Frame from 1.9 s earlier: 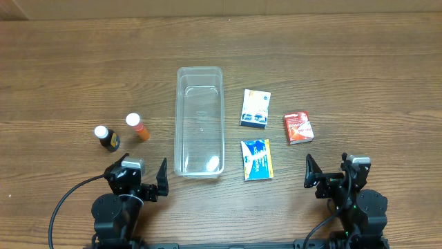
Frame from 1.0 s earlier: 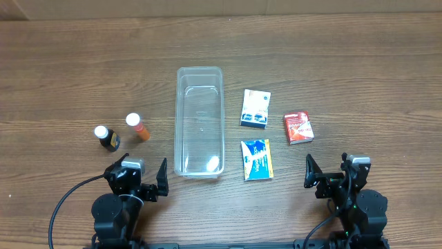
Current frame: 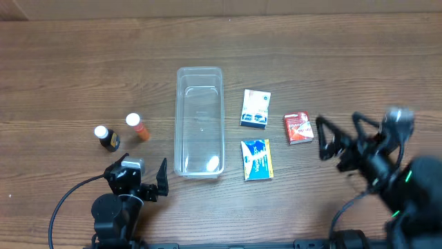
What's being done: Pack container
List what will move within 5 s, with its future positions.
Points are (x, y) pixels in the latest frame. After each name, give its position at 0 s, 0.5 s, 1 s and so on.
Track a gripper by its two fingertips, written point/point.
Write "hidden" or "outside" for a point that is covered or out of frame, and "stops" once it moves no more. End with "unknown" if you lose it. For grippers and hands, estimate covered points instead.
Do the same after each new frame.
white Hansaplast box: (256, 109) (256, 109) (256, 109) (219, 103) (196, 100) stops
blue and yellow VapoDrops box: (257, 160) (257, 160) (257, 160) (257, 160) (257, 160) (257, 160) (257, 160) (253, 155) (234, 131) (215, 107) (203, 129)
right gripper: (319, 118)/(356, 114) (288, 113)/(320, 112) (256, 108)/(283, 110) (205, 103)/(233, 103) (181, 101)/(210, 99) (195, 104)/(225, 103) (244, 123)/(280, 126) (237, 156)/(269, 153) (218, 132)/(251, 128) (199, 109)/(233, 104) (194, 106)/(231, 103)

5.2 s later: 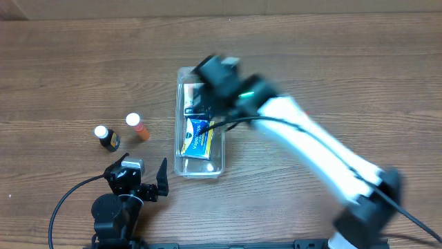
red Panadol box: (298, 127) (299, 128) (282, 121) (200, 93) (192, 93) stops
left gripper: (128, 154)/(166, 158) (128, 154)/(166, 158) (128, 154)/(166, 158) (128, 154)/(166, 158) (128, 154)/(166, 158) (125, 146)/(164, 152) (86, 126)/(126, 139) (72, 123)/(105, 130) (93, 137)/(113, 128) (124, 117)/(139, 113) (179, 92)/(194, 93)
right gripper: (193, 105)/(230, 102) (289, 118)/(321, 121) (270, 122)/(295, 123) (189, 96)/(214, 93) (207, 83)/(238, 83) (308, 60)/(338, 73) (327, 59)/(355, 75) stops

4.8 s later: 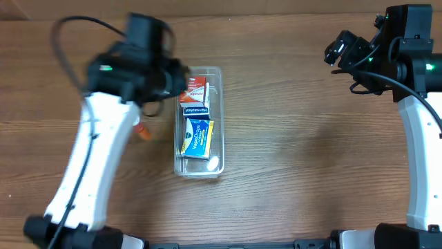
clear plastic container: (200, 122) (200, 122) (202, 122) (204, 122) (207, 122) (209, 122) stops
white Hansaplast box: (196, 101) hidden hidden hidden (202, 100) hidden hidden (205, 102) stops
blue and yellow VapoDrops box: (198, 138) (198, 138) (200, 138) (203, 138) (205, 138) (207, 138) stops
red Panadol box: (193, 91) hidden hidden hidden (202, 90) hidden hidden hidden hidden hidden (207, 91)
orange tube with white cap: (138, 127) (138, 127) (138, 127) (138, 127) (138, 127) (181, 123) (224, 120) (227, 116) (226, 113) stops
left gripper: (163, 86)/(180, 86) (203, 100)/(216, 103) (186, 110)/(201, 110) (154, 119)/(172, 116) (126, 127)/(146, 122) (172, 121)/(189, 119) (219, 114)/(231, 117) (222, 108)/(234, 111) (219, 109)/(238, 114) (151, 132)/(189, 134) (110, 148)/(157, 149)

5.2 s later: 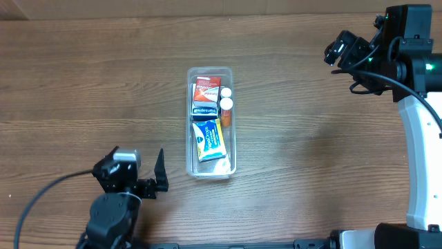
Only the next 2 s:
left gripper: (117, 147)/(162, 149) (126, 153)/(166, 157) stops
right gripper: (327, 59)/(355, 75) (327, 59)/(355, 75) (334, 69)/(363, 84) (326, 103)/(358, 113) (318, 138)/(352, 143)

